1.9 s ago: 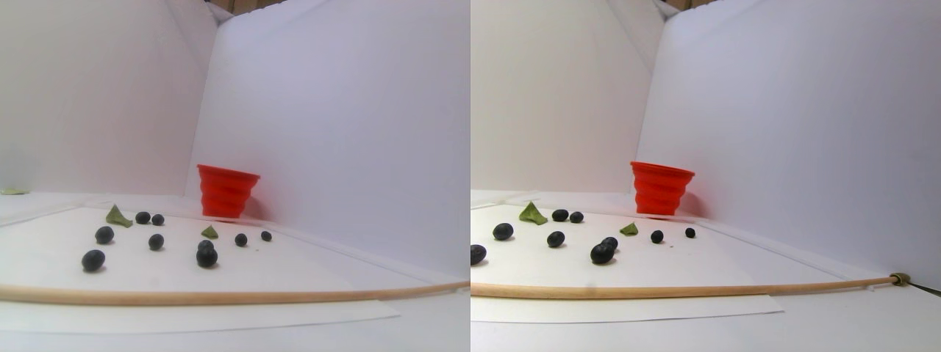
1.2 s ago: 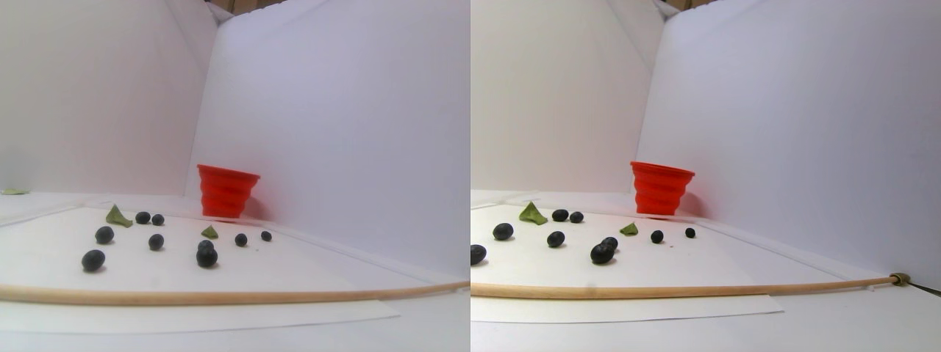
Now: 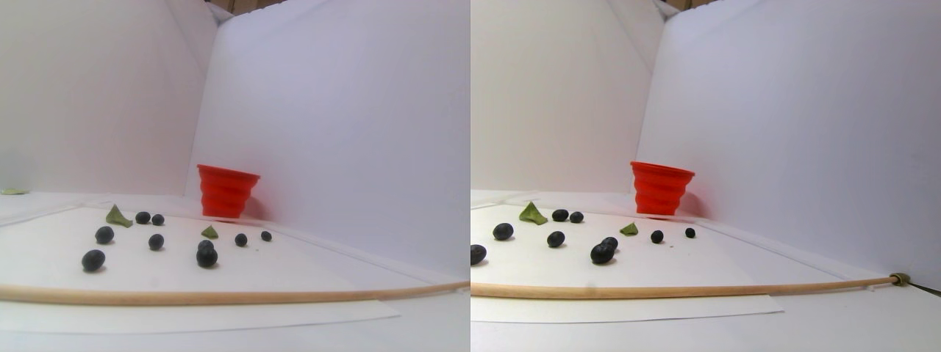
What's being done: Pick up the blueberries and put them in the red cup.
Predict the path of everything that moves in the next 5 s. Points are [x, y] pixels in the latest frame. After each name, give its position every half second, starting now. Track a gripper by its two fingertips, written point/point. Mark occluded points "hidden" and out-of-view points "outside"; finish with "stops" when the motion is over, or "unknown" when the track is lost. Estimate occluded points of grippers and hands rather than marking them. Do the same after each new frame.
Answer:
black gripper with pink fingertips: outside outside outside outside outside outside outside outside [148, 48]/[190, 49] [135, 87]/[179, 89] [123, 127]/[168, 130]

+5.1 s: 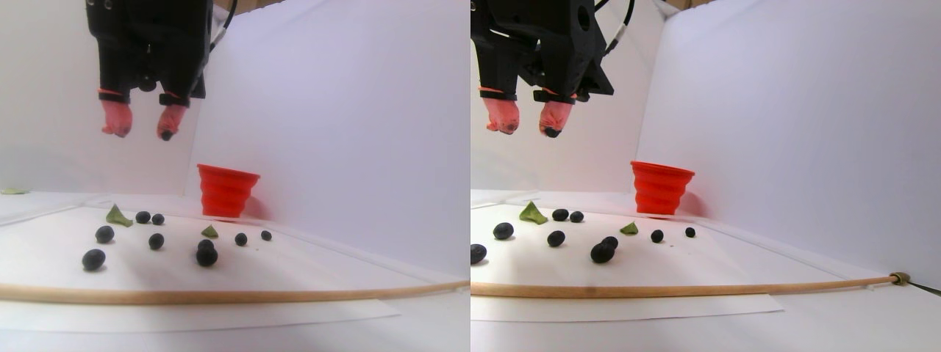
blueberry: [93, 260] [93, 260] [93, 260] [93, 260] [93, 260] [93, 260] [93, 260] [91, 260] [96, 260] [121, 230] [150, 194]
black gripper with pink fingertips: [121, 135]/[166, 138] [106, 172]/[153, 175] [92, 194]/[141, 198] [86, 221]/[137, 225] [73, 247]/[125, 251] [63, 264]/[115, 267] [68, 264]/[112, 265] [73, 263]/[110, 264] [80, 261]/[115, 264] [106, 232]/[138, 235] [138, 195]/[165, 198]

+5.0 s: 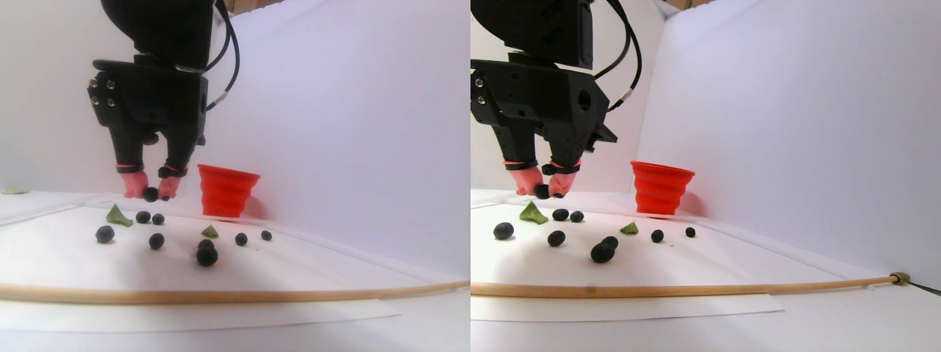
blueberry: [150, 194] [171, 179] [191, 164] [212, 150] [220, 145] [228, 139] [233, 138] [233, 143] [234, 145] hidden hidden
black gripper with pink fingertips: [138, 195]/[165, 198] [160, 180]/[184, 182] [181, 166]/[203, 167] [203, 151]/[222, 151] [211, 147]/[229, 146] [220, 142]/[237, 141] [225, 141]/[241, 140] [226, 144]/[242, 144] [225, 148]/[242, 148] [222, 151]/[241, 152] [219, 154]/[240, 155]

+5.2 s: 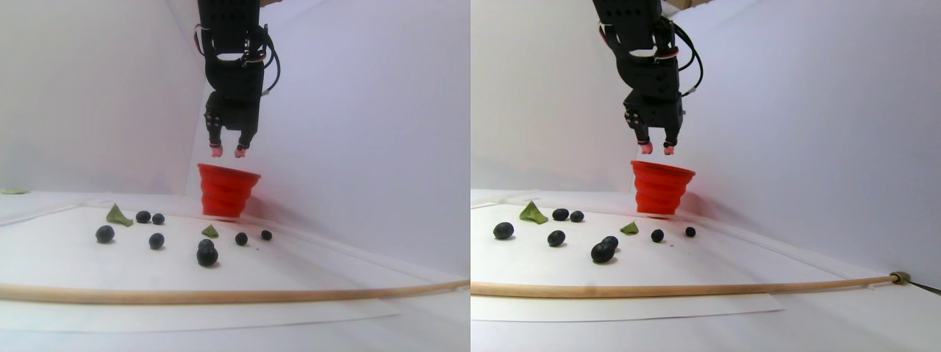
black gripper with pink fingertips: [218, 155]/[240, 157] [205, 151]/[227, 152] [191, 154]/[214, 155] [176, 161]/[201, 164] [165, 161]/[189, 165] [154, 168]/[179, 171] [144, 178]/[171, 182] [137, 194]/[166, 199] [132, 204]/[161, 210] [127, 208]/[157, 213] [128, 211]/[157, 217]

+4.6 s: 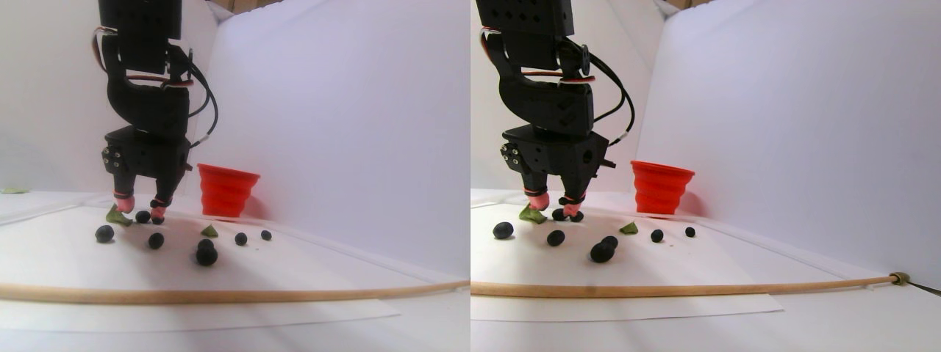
blueberry: [143, 217] [143, 217] [143, 217] [143, 217] [144, 217] [147, 216] [147, 218] [152, 211] [160, 199] [168, 186] [180, 170]
black gripper with pink fingertips: [126, 211]/[157, 217] [128, 211]/[157, 217] [125, 214]/[155, 220] [124, 216]/[153, 221] [130, 215]/[157, 220] [135, 216]/[158, 220] [135, 218]/[157, 222] [140, 212]/[162, 215] [148, 200]/[170, 203] [156, 189]/[178, 191] [169, 172]/[192, 173]

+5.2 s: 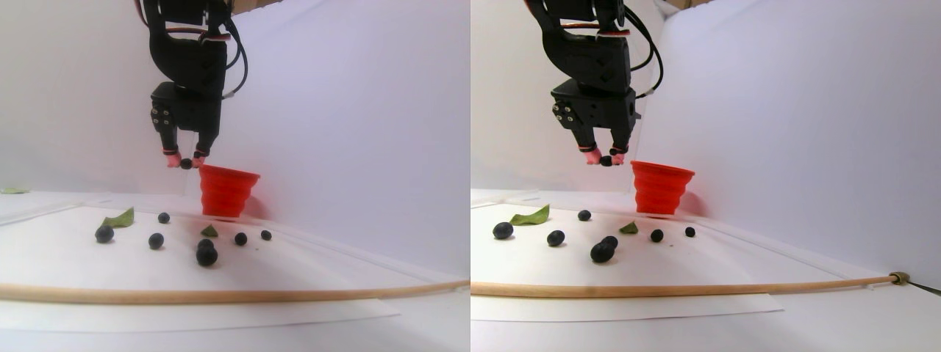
blueberry: [185, 163] [198, 160] [213, 151] [223, 147] [231, 148] hidden hidden hidden hidden hidden hidden
black gripper with pink fingertips: [175, 166]/[197, 166] [188, 161]/[209, 163] [204, 154]/[223, 153] [213, 150]/[232, 150] [222, 151]/[240, 151] [220, 153]/[240, 152] [218, 154]/[241, 153] [216, 155]/[239, 153] [205, 153]/[230, 153] [192, 163]/[218, 164] [182, 171]/[211, 172]

